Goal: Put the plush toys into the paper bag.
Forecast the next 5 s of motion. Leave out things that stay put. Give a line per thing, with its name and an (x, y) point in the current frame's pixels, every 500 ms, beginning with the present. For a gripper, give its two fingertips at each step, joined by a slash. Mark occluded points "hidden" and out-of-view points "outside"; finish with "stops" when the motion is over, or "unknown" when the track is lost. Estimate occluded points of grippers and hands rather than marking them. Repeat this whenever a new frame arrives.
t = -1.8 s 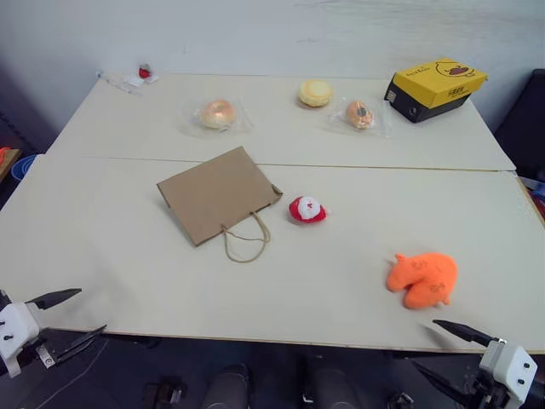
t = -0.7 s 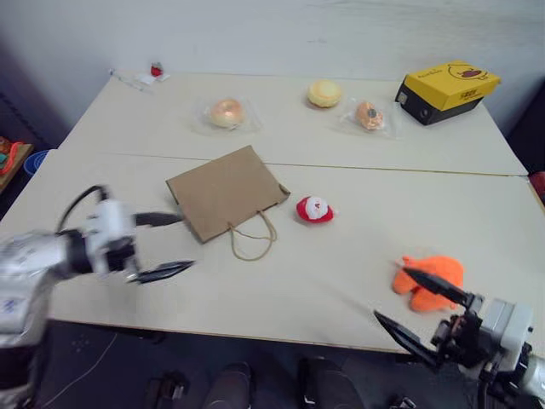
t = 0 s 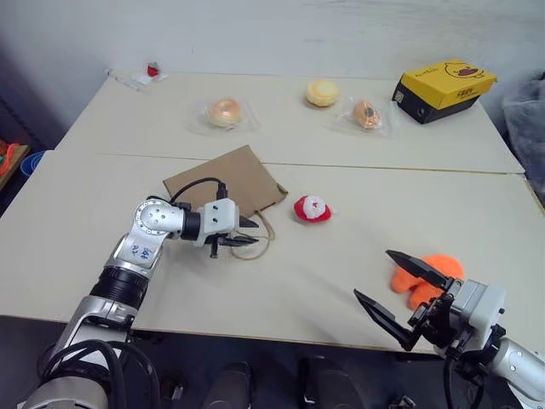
brown paper bag: (221, 195) (232, 219) (235, 231) (230, 233) (225, 231) (222, 229) (221, 228) (226, 232) stops
orange plush horse: (423, 278) (423, 278) (423, 278) (423, 278) (423, 278) (423, 278) (423, 278) (423, 278) (421, 277) (410, 273) (400, 269)
left gripper: (260, 226)/(260, 240) (279, 224)/(279, 232) (285, 221)/(285, 226) (278, 218)/(278, 222) (245, 187)/(245, 191) (220, 160)/(222, 164) (231, 176)/(232, 180) (237, 188)/(239, 192) (239, 193)/(241, 197) stops
right gripper: (385, 251)/(353, 290) (333, 241)/(319, 260) (283, 238)/(278, 246) (235, 241)/(233, 246) (232, 243)/(231, 247) (233, 243)/(232, 247) (246, 215)/(237, 240) (399, 251)/(368, 277) (509, 317)/(466, 337) (463, 290)/(439, 306) (418, 262)/(412, 275)

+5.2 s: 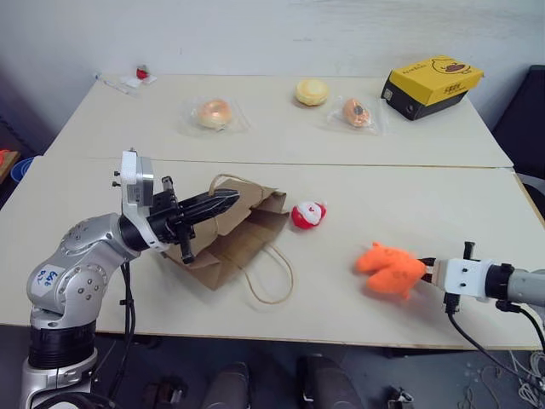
brown paper bag: (226, 233) (225, 233) (222, 228) (219, 228) (212, 228) (212, 230) (214, 230) (221, 228) (219, 231) (217, 231) (206, 234)
orange plush horse: (392, 270) (353, 233) (277, 229) (239, 231) (227, 235) (228, 239) (230, 239) (236, 237) (236, 238) (233, 239) (223, 242)
red and white Santa plush: (307, 214) (307, 214) hidden hidden hidden (307, 214) (307, 214) (307, 214) (307, 214) (305, 212) (263, 215)
left gripper: (238, 192)/(240, 196) (240, 188)/(242, 193) (245, 180)/(247, 184) (248, 178)/(249, 182) (247, 182)/(249, 186) (243, 184)/(245, 188) (244, 181)/(246, 185) (244, 179)/(245, 183) (250, 183)/(252, 187) (241, 187)/(243, 192) (233, 189)/(234, 193)
right gripper: (403, 261)/(402, 268) (370, 226)/(368, 235) (290, 217)/(288, 227) (252, 211)/(250, 229) (251, 199)/(246, 238) (311, 198)/(304, 237) (311, 196)/(304, 233) (380, 214)/(361, 248) (326, 187)/(313, 224) (302, 204)/(298, 222) (260, 207)/(257, 224)

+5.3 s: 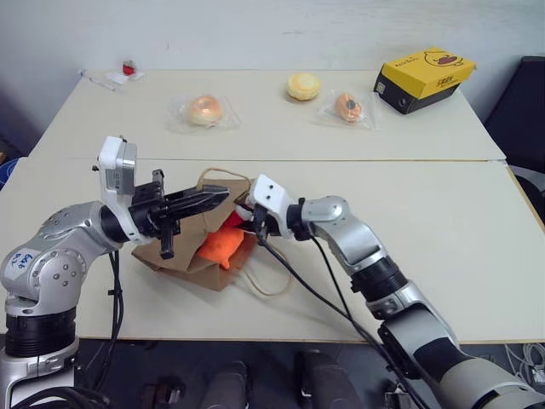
brown paper bag: (199, 235) (194, 241) (193, 243) (193, 241) (203, 243) (204, 241) (239, 221) (282, 197) (290, 194) (295, 194) (295, 194)
orange plush horse: (216, 245) (214, 249) (212, 249) (212, 246) (220, 241) (221, 241) (253, 224) (289, 200) (293, 198) (297, 200) (297, 200)
red and white Santa plush: (238, 217) (235, 222) (235, 222) (233, 219) (232, 212) (235, 211) (264, 191) (299, 169) (304, 171) stops
left gripper: (228, 189)/(229, 193) (232, 204)/(234, 208) (229, 200)/(231, 204) (229, 188)/(231, 193) (230, 181)/(231, 185) (229, 183)/(230, 187) (237, 167)/(238, 171) (247, 147)/(248, 152) (255, 153)/(257, 157) (272, 160)/(274, 166) (253, 156)/(262, 176)
right gripper: (235, 209)/(232, 225) (229, 209)/(227, 228) (261, 212)/(253, 236) (307, 261)/(306, 263) (266, 254)/(265, 256) (276, 233)/(275, 236) (314, 179)/(313, 182) (344, 148)/(343, 151) (343, 169)/(342, 172) (356, 172)/(356, 174) (369, 166)/(367, 169)

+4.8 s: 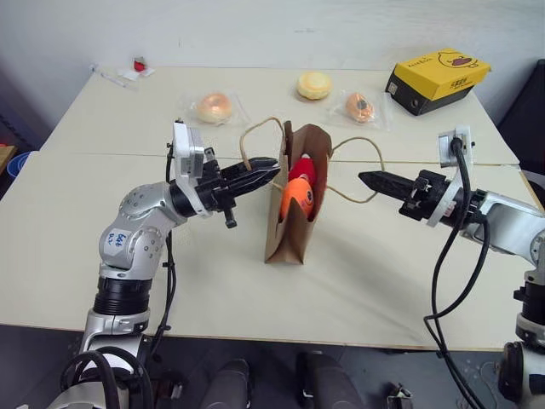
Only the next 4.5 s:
brown paper bag: (295, 194) (295, 194) (295, 194) (295, 194) (290, 192) (284, 197) (287, 213) (296, 221) (297, 216) (291, 216)
orange plush horse: (297, 200) (297, 200) (297, 200) (295, 200) (288, 198) (279, 196) hidden hidden hidden hidden
red and white Santa plush: (304, 172) (304, 172) (304, 172) (303, 172) (298, 172) (297, 179) (307, 200) (311, 210) (309, 203) (303, 202)
left gripper: (278, 160)/(281, 169) (225, 152)/(241, 184) (228, 184)/(244, 219) (249, 198)/(272, 230) (262, 197)/(288, 226) (260, 197)/(283, 220) (252, 201)/(261, 212) (250, 207)/(253, 212) (243, 201)/(247, 210) (179, 203)/(189, 237)
right gripper: (359, 174)/(359, 176) (379, 157)/(378, 160) (397, 205)/(390, 214) (327, 235)/(325, 239) (288, 235)/(286, 238) (287, 239)/(286, 242) (341, 251)/(340, 254) (406, 265)/(404, 268) (402, 263)/(399, 270) (405, 227)/(393, 262)

